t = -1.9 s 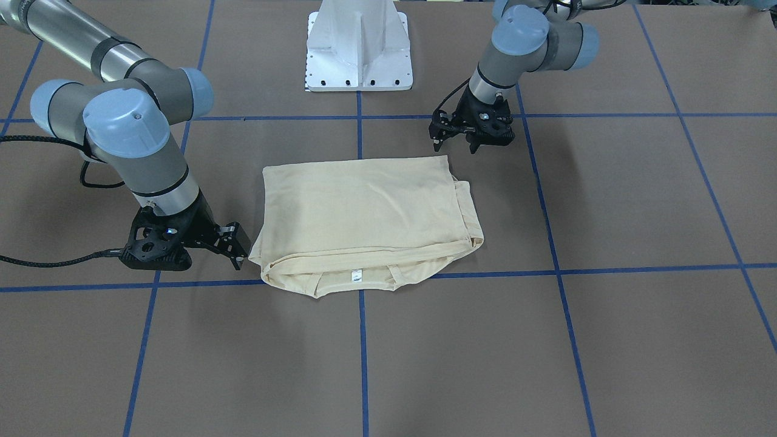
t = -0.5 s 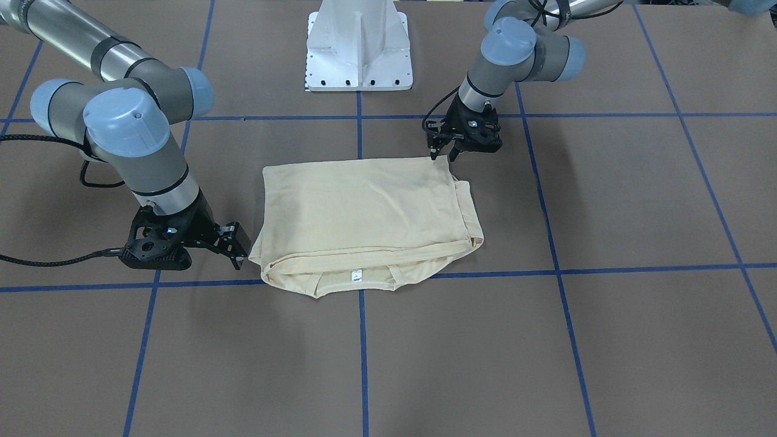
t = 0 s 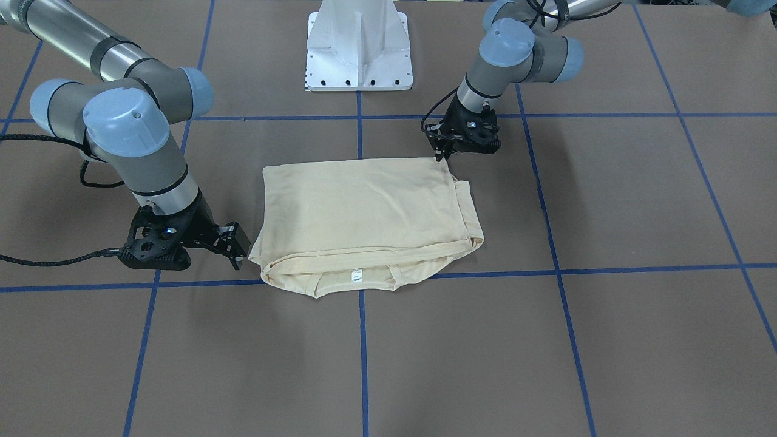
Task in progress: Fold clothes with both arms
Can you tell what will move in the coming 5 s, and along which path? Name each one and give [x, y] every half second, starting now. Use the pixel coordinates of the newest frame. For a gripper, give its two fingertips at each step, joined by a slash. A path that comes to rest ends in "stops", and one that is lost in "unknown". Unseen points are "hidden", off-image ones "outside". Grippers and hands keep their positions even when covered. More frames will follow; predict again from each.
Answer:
cream shirt: [365, 222] [384, 235] [402, 248] [418, 262] [426, 278] [433, 291] [433, 291] [433, 291] [433, 291] [433, 291] [427, 286]
robot's left gripper: [441, 160]/[440, 160] [452, 169]/[452, 169] [498, 218]/[497, 218] [524, 315]/[523, 315] [531, 361]/[529, 361] [582, 337]/[549, 330] [597, 315]/[548, 303] stops
robot's right gripper: [238, 266]/[189, 264] [239, 266]/[190, 264] [239, 265]/[191, 263] [242, 264]/[193, 263] [248, 262]/[200, 260] [289, 253]/[243, 249] [347, 249]/[307, 240] [363, 245]/[332, 238] [360, 239]/[344, 235] [357, 238]/[344, 235] [349, 235]/[348, 235]

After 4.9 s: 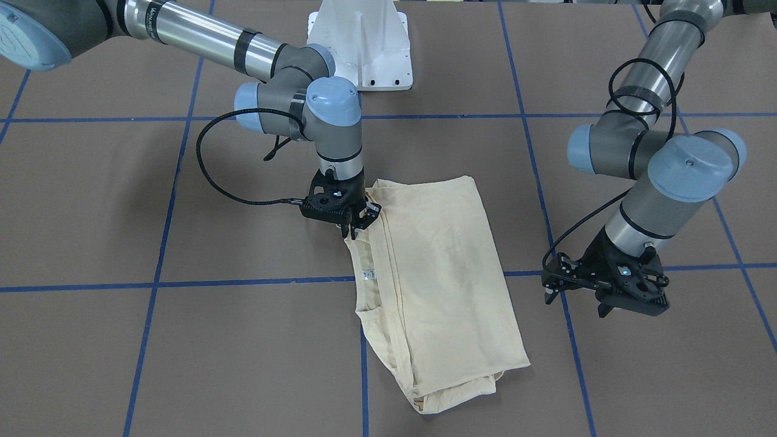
cream shirt: [433, 291] [408, 270] [384, 251] [379, 247] [374, 244] stops
robot's right gripper: [350, 236]/[349, 236] [332, 220]/[332, 220] [309, 178]/[309, 178] [303, 173]/[301, 173] [328, 176]/[299, 174] [353, 183]/[311, 182] [345, 177]/[308, 179] [342, 169]/[311, 173] [331, 167]/[311, 170] [315, 165]/[307, 167] [308, 164]/[308, 164]

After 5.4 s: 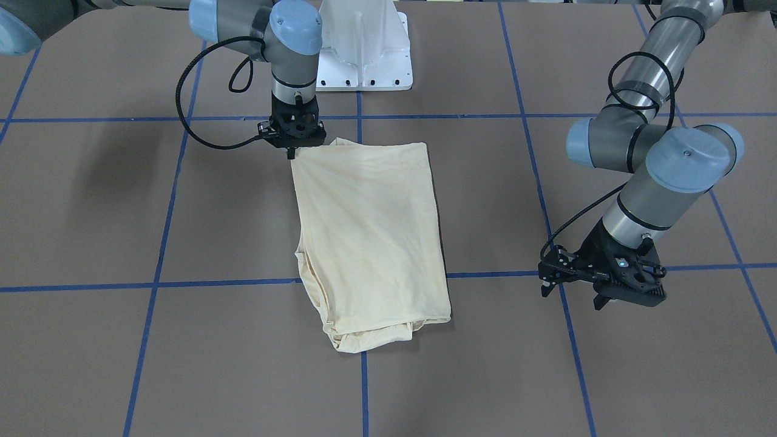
robot's left gripper: [594, 306]/[545, 294] [594, 306]/[545, 294] [585, 287]/[538, 272] [537, 211]/[490, 199] [465, 146]/[424, 139] [442, 134]/[404, 132] [436, 142]/[400, 141] [429, 145]/[400, 145] [426, 149]/[403, 149] [421, 149]/[403, 149] [409, 144]/[409, 144]
robot's right gripper: [291, 157]/[291, 157] [292, 153]/[286, 153] [292, 174]/[254, 175] [254, 191]/[206, 195] [202, 182]/[154, 188] [197, 180]/[149, 187] [197, 181]/[149, 187] [198, 181]/[150, 187] [199, 180]/[150, 187] [199, 180]/[151, 186] [211, 178]/[163, 184]

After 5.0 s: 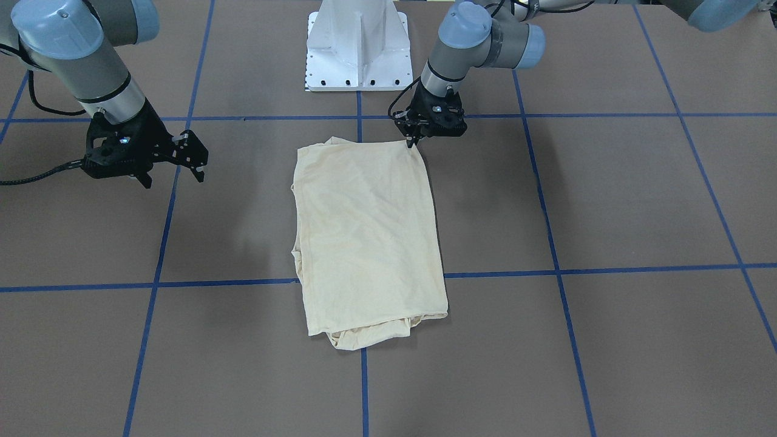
robot's right gripper: [212, 178]/[165, 183] [280, 172]/[238, 169] [315, 181]/[279, 173] [315, 184]/[288, 179] [307, 187]/[288, 183] [306, 188]/[286, 184] [306, 188]/[289, 185] [304, 188]/[290, 185] [303, 189]/[290, 186] [302, 188]/[293, 187] [301, 184]/[300, 184]

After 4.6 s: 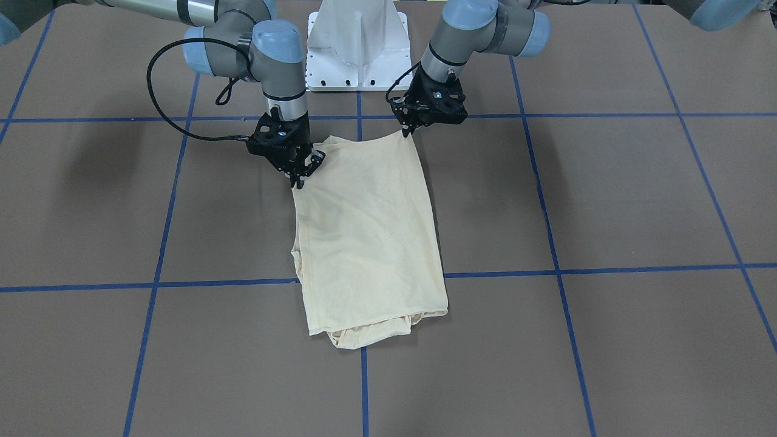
cream shirt: [368, 239] [365, 224] [362, 209] [358, 189] [354, 168] [353, 186] [353, 197] [353, 203] [353, 208] stops
robot's left gripper: [407, 136]/[406, 136] [404, 130]/[404, 130] [403, 112]/[402, 112] [402, 68]/[401, 68] [402, 79]/[401, 79] [407, 121]/[406, 120] [413, 175]/[412, 175] [415, 214]/[414, 214] [425, 233]/[416, 234] [464, 239]/[424, 235] [511, 244]/[467, 233]
robot's right gripper: [301, 188]/[294, 187] [303, 181]/[302, 181] [305, 145]/[303, 145] [297, 104]/[295, 104] [302, 120]/[301, 120] [299, 158]/[298, 158] [299, 187]/[297, 186] [291, 206]/[290, 205] [293, 217]/[291, 216] [320, 214]/[286, 211] [352, 190]/[308, 188]

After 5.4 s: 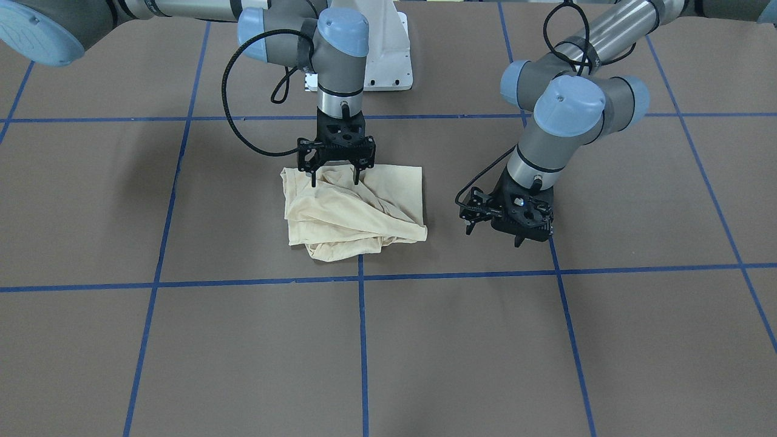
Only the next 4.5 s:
robot's right gripper: [354, 183]/[315, 185] [336, 197]/[320, 199] [316, 225]/[315, 225] [327, 271]/[310, 274] [353, 255]/[310, 266] [384, 210]/[342, 217] [380, 193]/[344, 198] [365, 205]/[345, 209] [349, 238]/[330, 242] [352, 268]/[331, 275]

